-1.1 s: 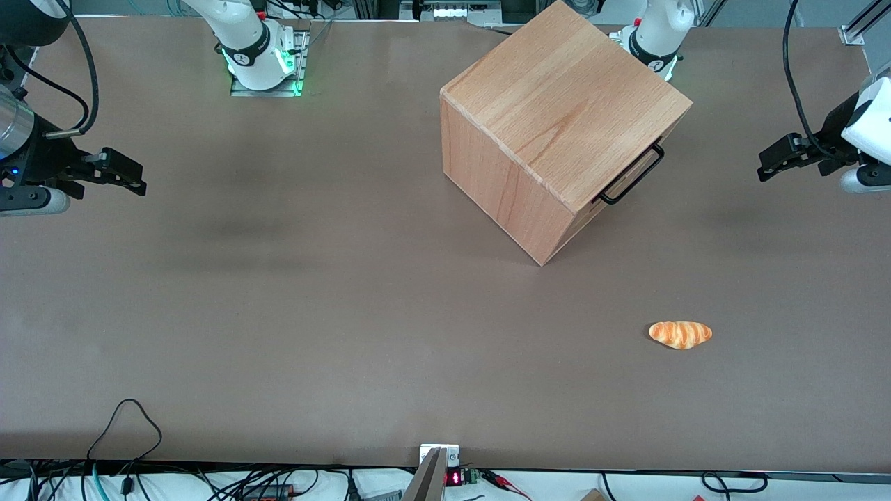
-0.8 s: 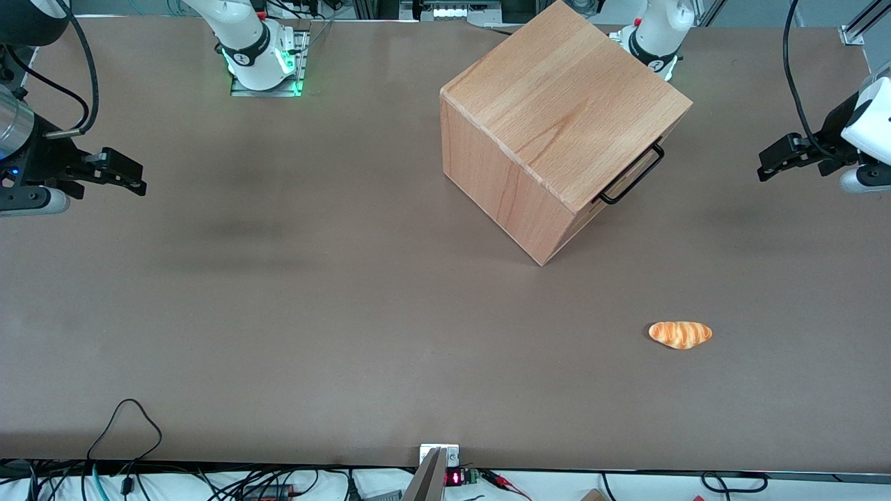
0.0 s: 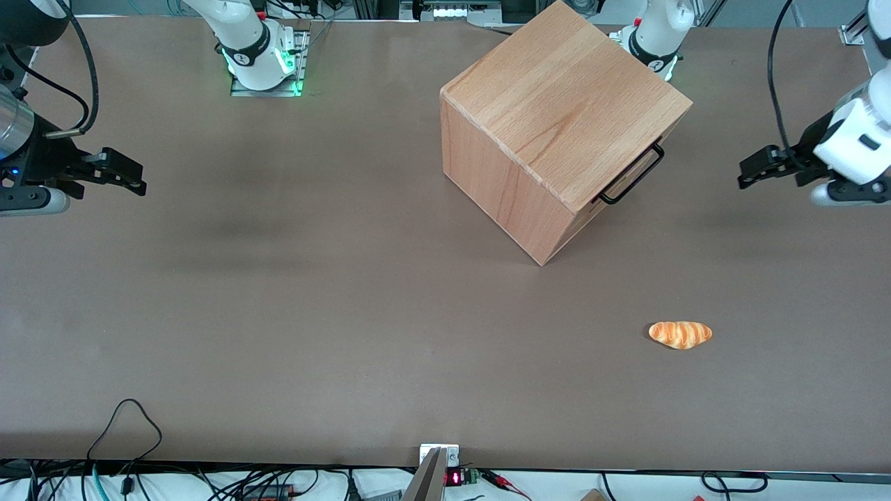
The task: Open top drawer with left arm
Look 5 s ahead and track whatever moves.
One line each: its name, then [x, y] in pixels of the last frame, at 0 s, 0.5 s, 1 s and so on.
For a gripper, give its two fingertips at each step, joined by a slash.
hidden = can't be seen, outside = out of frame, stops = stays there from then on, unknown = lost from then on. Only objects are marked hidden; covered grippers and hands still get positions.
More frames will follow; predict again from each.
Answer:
wooden top drawer with black handle: [567, 129] [567, 129] [567, 129] [567, 129] [567, 129] [567, 129] [567, 129] [573, 135] [597, 155] [645, 195] [664, 211]
gripper: [742, 182]/[796, 180] [690, 179]/[734, 191] [658, 178]/[698, 196] [641, 172]/[677, 194] [638, 169]/[672, 196] [636, 171]/[667, 201] [635, 176]/[665, 206] [632, 178]/[661, 207] [658, 207]/[692, 233] [715, 244]/[756, 263] [734, 257]/[779, 272]

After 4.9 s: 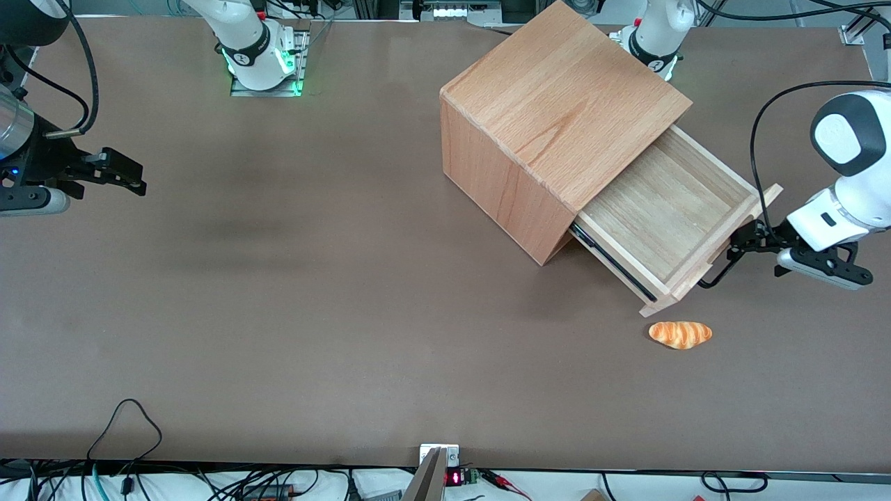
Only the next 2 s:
gripper: [731, 256]/[775, 271] [764, 257]/[812, 268] [788, 210]/[840, 213] [799, 173]/[853, 170] [797, 173]/[852, 171]

